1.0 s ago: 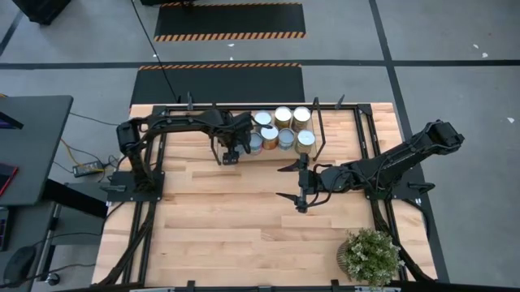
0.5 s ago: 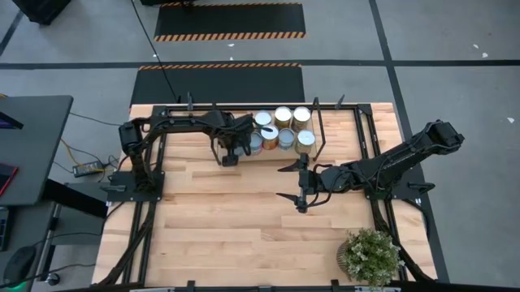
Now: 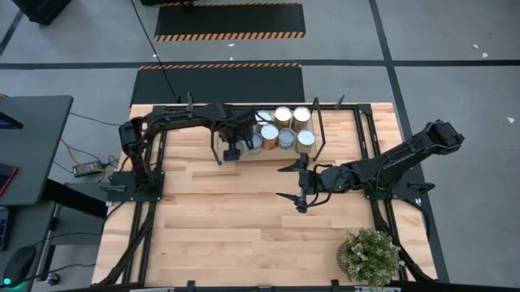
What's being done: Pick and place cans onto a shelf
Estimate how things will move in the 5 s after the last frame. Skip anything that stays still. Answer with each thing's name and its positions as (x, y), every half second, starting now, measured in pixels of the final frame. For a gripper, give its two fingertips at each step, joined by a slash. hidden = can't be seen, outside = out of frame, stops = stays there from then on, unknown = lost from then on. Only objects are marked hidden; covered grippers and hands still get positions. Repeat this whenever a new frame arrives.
robot's left gripper: (235, 135)/(235, 154) (238, 134)/(240, 154) (249, 145)/(248, 167) (245, 166)/(243, 188) (228, 166)/(225, 188) (216, 172)/(212, 193) (208, 175)/(201, 196) (200, 191)/(185, 211) stops
robot's right gripper: (276, 193)/(278, 171) (276, 194)/(277, 171) (279, 198)/(279, 175) (299, 189)/(298, 169) (314, 183)/(312, 162) (322, 167)/(321, 149) (325, 157)/(326, 142) stops

